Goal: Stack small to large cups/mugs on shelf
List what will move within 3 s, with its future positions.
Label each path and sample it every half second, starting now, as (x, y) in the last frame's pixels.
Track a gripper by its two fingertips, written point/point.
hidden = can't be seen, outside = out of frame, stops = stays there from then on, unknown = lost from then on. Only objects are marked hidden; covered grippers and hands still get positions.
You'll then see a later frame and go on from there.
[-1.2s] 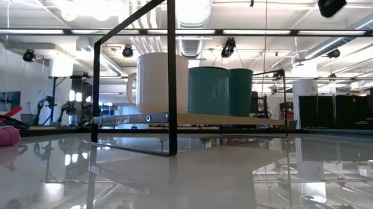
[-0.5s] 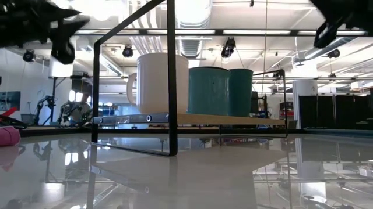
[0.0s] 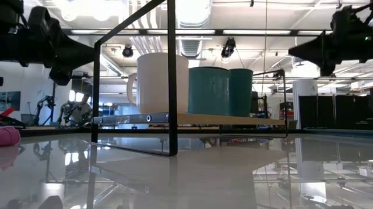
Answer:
robot's left gripper: (97, 61)/(97, 57) (98, 67)/(98, 63) stops
robot's right gripper: (289, 51)/(289, 51) (288, 59)/(288, 59) stops

